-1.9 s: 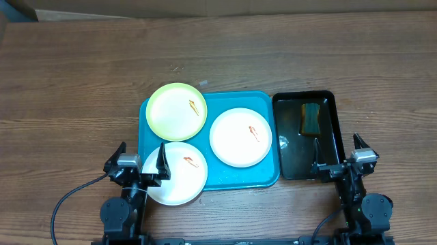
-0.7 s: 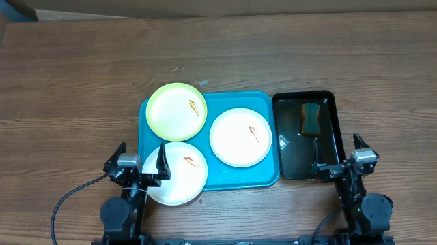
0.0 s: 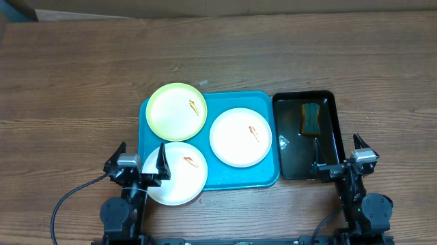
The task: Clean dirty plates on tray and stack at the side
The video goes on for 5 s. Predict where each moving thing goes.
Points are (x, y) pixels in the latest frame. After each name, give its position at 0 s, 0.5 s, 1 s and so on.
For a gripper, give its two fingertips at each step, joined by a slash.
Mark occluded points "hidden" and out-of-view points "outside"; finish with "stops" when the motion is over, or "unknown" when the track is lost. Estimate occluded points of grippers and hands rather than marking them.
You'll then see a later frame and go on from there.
robot's left gripper: (126, 143)/(162, 144) (126, 143)/(162, 144) (126, 143)/(162, 144) (126, 143)/(162, 144) (126, 143)/(162, 144) (126, 143)/(162, 144) (126, 143)/(162, 144) (126, 143)/(162, 144) (125, 144)/(160, 144) (127, 138)/(164, 140) (159, 114)/(180, 111)

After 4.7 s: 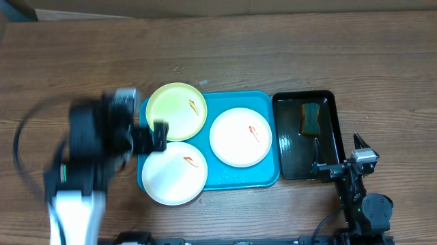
robot's left gripper: (130, 127)/(167, 127) (173, 122)/(196, 119) (185, 118)/(218, 121) (186, 113)/(219, 114) (186, 114)/(218, 115) (185, 114)/(218, 115) (189, 119)/(200, 119) (198, 142)/(211, 142) (207, 142)/(219, 142) stops

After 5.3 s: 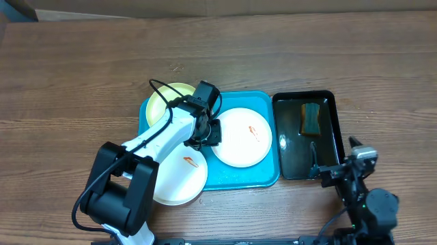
green and yellow sponge: (310, 119) (310, 119) (310, 119) (311, 123) (315, 131) (314, 130) (313, 131) (312, 131) (312, 130) (313, 130) (315, 134)
robot's right gripper: (313, 144)/(350, 137) (314, 121)/(351, 120) (304, 123)/(324, 123) (307, 132)/(319, 132) (306, 134)/(326, 135) (307, 123)/(325, 124) (312, 136)/(316, 137) (304, 125)/(322, 126) (312, 127)/(313, 127) (310, 121)/(317, 122) (312, 129)/(316, 129)

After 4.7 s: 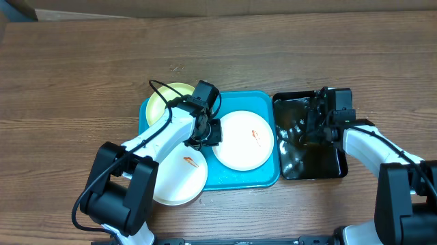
green and yellow sponge: (313, 129) (316, 137) (315, 140) (315, 144) (314, 147) (313, 147) (313, 146) (312, 145) (310, 140) (306, 137) (302, 133)
robot's right gripper: (313, 122)/(314, 122) (307, 134)/(322, 135) (309, 139)/(319, 139) (305, 147)/(321, 148) (303, 150)/(323, 153) (302, 144)/(327, 147) (311, 144)/(325, 146) (311, 146)/(315, 147) (316, 133)/(316, 133) (307, 133)/(307, 133) (308, 131)/(308, 131)

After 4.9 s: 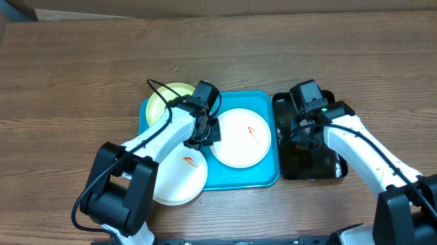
green and yellow sponge: (302, 133) (302, 132) (302, 129) (301, 120) (304, 120) (298, 113) (265, 122) (255, 130) (255, 131) (254, 133) (251, 134)
robot's right gripper: (308, 131)/(308, 131) (307, 129)/(307, 129) (309, 125)/(309, 125) (302, 114)/(302, 114) (318, 117)/(318, 117) (310, 113)/(310, 113) (266, 119)/(266, 119) (256, 126)/(262, 124) (259, 128)/(259, 128) (252, 132)/(252, 132) (243, 130)/(243, 130)

